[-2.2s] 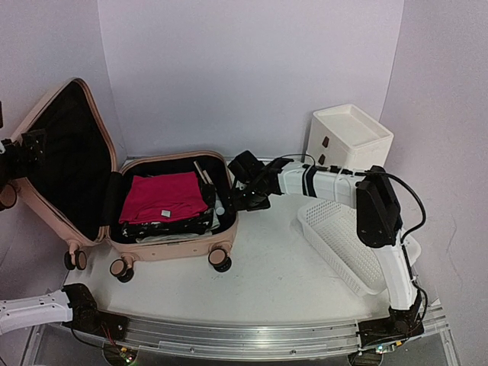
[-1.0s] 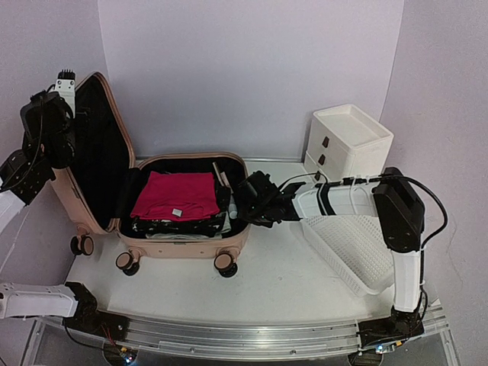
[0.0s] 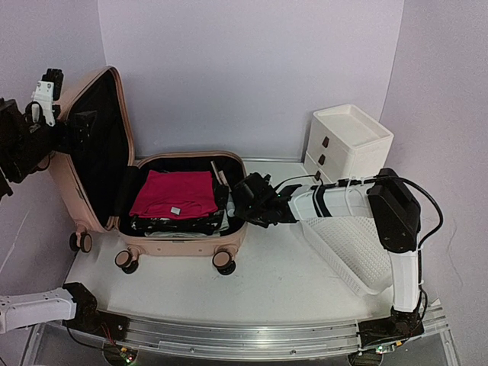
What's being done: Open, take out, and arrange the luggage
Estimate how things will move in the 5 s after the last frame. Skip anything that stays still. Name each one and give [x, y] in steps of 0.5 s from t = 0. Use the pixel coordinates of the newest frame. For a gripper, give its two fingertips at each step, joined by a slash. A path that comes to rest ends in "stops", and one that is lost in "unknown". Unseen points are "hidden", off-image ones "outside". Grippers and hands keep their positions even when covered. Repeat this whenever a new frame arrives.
pink suitcase: [137, 179] [125, 182] stops
white perforated basket: [358, 242] [358, 242] [358, 242] [358, 242] [360, 244] [361, 244] [360, 244] [350, 241] [332, 236] [322, 234] [316, 233]
robot's left gripper: [62, 109]/[97, 115] [48, 113]/[83, 113] [109, 119]/[140, 125] [145, 140]/[173, 143] [151, 143]/[179, 147] [148, 148]/[176, 155] [148, 149]/[177, 156] [151, 152]/[179, 159] [157, 157]/[184, 165] [166, 165]/[191, 173] [172, 174]/[195, 183]
robot's right gripper: [244, 212]/[245, 212] [243, 212]/[245, 212] [235, 206]/[246, 211] [265, 211]/[295, 197] [312, 237]/[327, 224] [306, 248]/[316, 236] [308, 245]/[321, 228] [307, 242]/[309, 238] [301, 268]/[301, 264] [293, 270]/[293, 266] [286, 270]/[288, 246]

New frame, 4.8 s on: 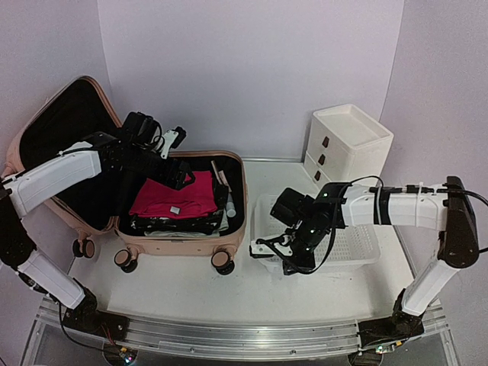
red folded shirt: [175, 194] [175, 194] [175, 194] [175, 194] [175, 194] [174, 194] [172, 191] [172, 191] [172, 192] [174, 195] [187, 202]
robot's left gripper: [170, 171]/[194, 180] [181, 180]/[200, 195] [197, 196]/[202, 215] [209, 200]/[210, 217] [205, 205]/[205, 221] [203, 206]/[203, 208] [200, 191]/[200, 193] [199, 188]/[200, 190] [201, 189]/[201, 191] [202, 179]/[207, 200] [182, 112]/[199, 130]
robot's right gripper: [286, 274]/[285, 261] [302, 235]/[323, 207] [308, 242]/[333, 221] [313, 247]/[338, 228] [304, 252]/[329, 233] [280, 221]/[309, 212] [234, 174]/[261, 190] [206, 177]/[223, 200] [194, 183]/[201, 197] [199, 189]/[200, 190] [209, 183]/[210, 184]

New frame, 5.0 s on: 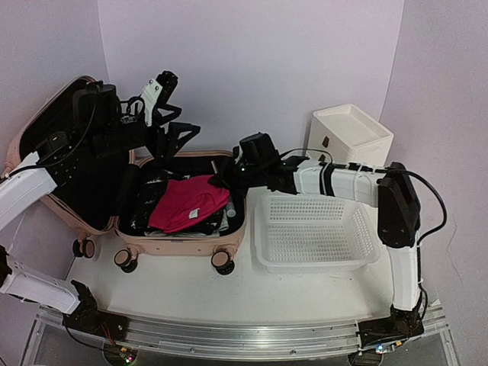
red folded shirt: [188, 203] [219, 213] [255, 215] [272, 223] [303, 241] [305, 241] stops
robot's left gripper: [181, 112]/[199, 129] [176, 134]/[195, 149] [176, 142]/[195, 157] [175, 142]/[194, 157] [176, 142]/[194, 157] [176, 142]/[195, 158] [176, 142]/[195, 158] [177, 143]/[196, 160] [191, 169]/[210, 186] [201, 191]/[222, 205] [200, 207]/[224, 222]
robot's right gripper: [210, 182]/[211, 183] [243, 198]/[244, 199] [281, 207]/[282, 207] [303, 214]/[304, 215] [316, 227]/[317, 228] [321, 230]/[322, 231] [337, 237]/[349, 237] [336, 238]/[347, 238] [330, 238]/[349, 238] [332, 228]/[356, 229] [334, 228]/[358, 228]

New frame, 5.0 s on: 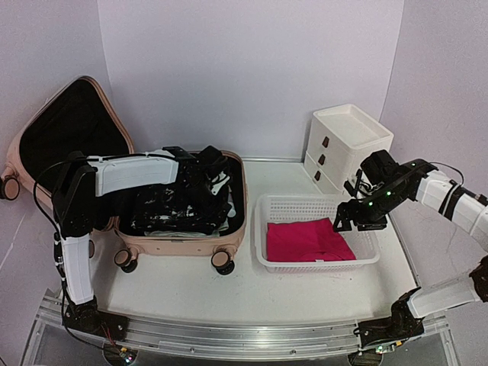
black-and-white patterned garment: [179, 204] [179, 204] [178, 204] [177, 203] [175, 202] [173, 202] [173, 202] [173, 203] [178, 201] [222, 201] [266, 211]
robot's left gripper: [200, 207]/[224, 222] [204, 207]/[220, 218] [208, 209]/[211, 211] [203, 201]/[206, 203] [198, 194]/[201, 195] [197, 197]/[200, 198] [196, 199]/[199, 200] [162, 164]/[181, 173] [135, 140]/[159, 152] [136, 154]/[160, 168] [139, 155]/[163, 168]
robot's right gripper: [334, 229]/[358, 228] [333, 229]/[357, 229] [329, 226]/[353, 228] [288, 196]/[311, 207] [230, 168]/[249, 189] [194, 182]/[213, 205] [191, 188]/[200, 202] [192, 194]/[194, 197] [195, 188]/[197, 190] [238, 188]/[241, 190] [302, 194]/[304, 196]

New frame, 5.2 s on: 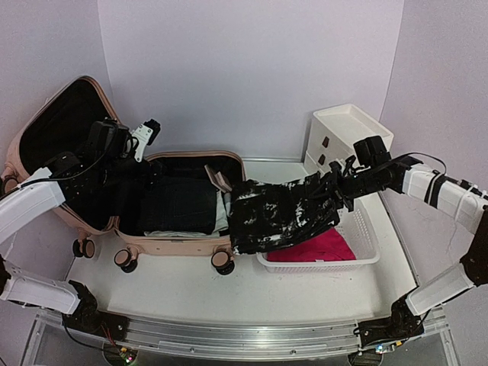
black-and-white patterned garment: [282, 214] [296, 224] [302, 227] [305, 228] [307, 229] [310, 232] stops
robot's left gripper: [140, 157]/[164, 170] [141, 157]/[165, 171] [141, 158]/[165, 171] [141, 158]/[165, 171] [142, 159]/[166, 172] [143, 159]/[166, 172] [146, 161]/[169, 175] [183, 179]/[206, 187] [208, 200]/[225, 206] [205, 200]/[219, 206] [204, 200]/[215, 204]
robot's right gripper: [310, 198]/[312, 200] [324, 213]/[325, 215] [329, 222]/[331, 223] [330, 226]/[332, 227] [333, 230]/[335, 231] [341, 230]/[354, 234] [336, 230]/[349, 234] [337, 250]/[354, 254] [331, 220]/[349, 227] [330, 221]/[347, 228] [316, 216]/[333, 223]

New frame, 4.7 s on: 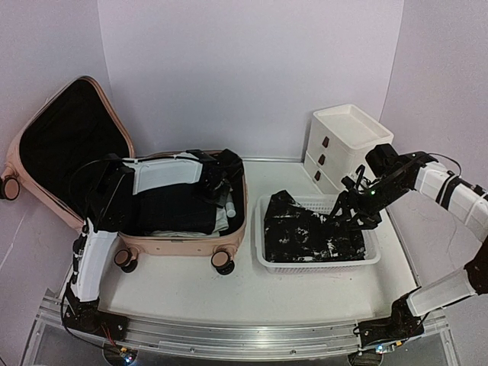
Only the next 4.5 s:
dark folded jeans: [178, 206] [178, 205] [176, 201] [174, 199] [174, 197] [174, 197] [176, 198] [203, 199] [238, 200] [270, 205]
robot's left gripper: [203, 198]/[218, 203] [207, 201]/[212, 203] [204, 190]/[206, 191] [203, 188]/[205, 189] [203, 184]/[204, 184] [203, 183]/[205, 183] [176, 149]/[197, 153] [149, 130]/[174, 135] [152, 148]/[175, 155] [153, 153]/[177, 161]
robot's right gripper: [328, 221]/[346, 228] [300, 212]/[318, 220] [244, 194]/[259, 202] [196, 207]/[212, 216] [185, 202]/[199, 212] [188, 202]/[195, 207] [193, 205]/[196, 206] [209, 196]/[213, 198] [253, 206]/[257, 207] [296, 210]/[300, 211]

